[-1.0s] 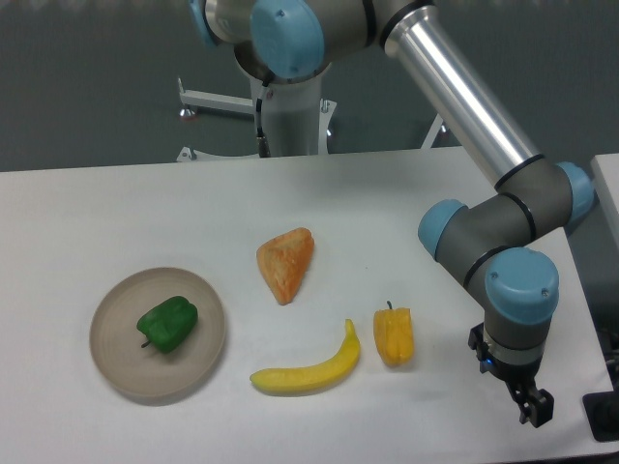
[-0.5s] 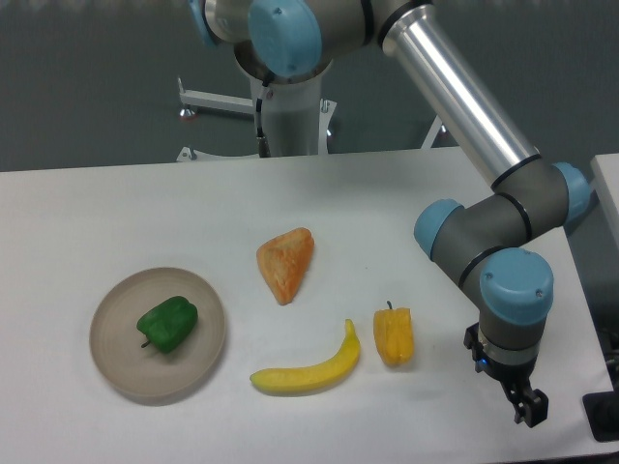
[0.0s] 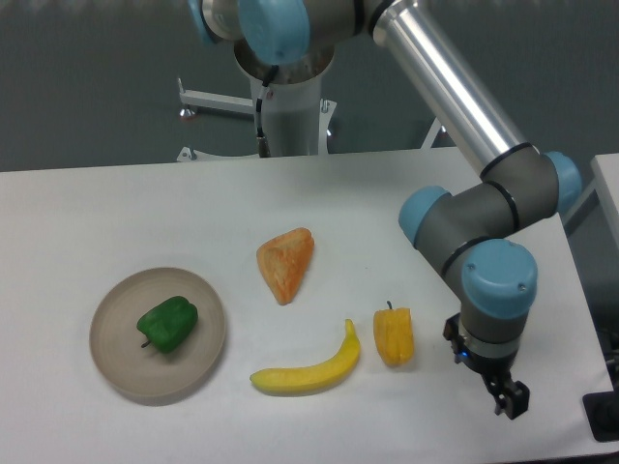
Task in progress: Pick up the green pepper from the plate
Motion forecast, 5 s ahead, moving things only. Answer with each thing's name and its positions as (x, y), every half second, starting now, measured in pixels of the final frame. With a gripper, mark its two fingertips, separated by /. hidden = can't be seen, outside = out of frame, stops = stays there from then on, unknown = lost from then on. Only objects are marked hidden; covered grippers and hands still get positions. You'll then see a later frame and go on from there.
green pepper: (167, 324) (167, 324) (167, 324) (167, 324) (167, 324) (167, 324) (167, 324) (167, 324) (167, 324) (164, 325) (206, 324)
gripper: (504, 409)/(466, 361) (427, 381)/(386, 338) (308, 341)/(264, 306) (235, 316)/(190, 286) (213, 318)/(168, 289) (197, 328)/(154, 297) (193, 330)/(151, 299) (188, 330)/(147, 299) (189, 330)/(149, 300) (182, 329)/(158, 311) (178, 329)/(159, 315)

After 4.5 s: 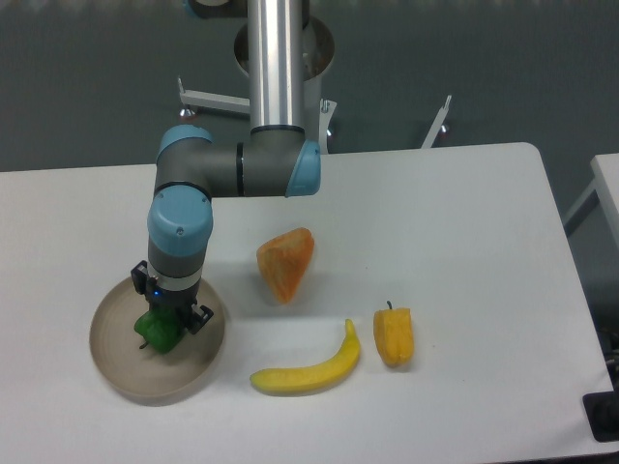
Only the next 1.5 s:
green pepper: (164, 325) (206, 324) (248, 322) (289, 321)
gripper: (182, 329)/(158, 311) (178, 329)/(159, 315) (210, 333)/(191, 317) (305, 324)/(286, 307)

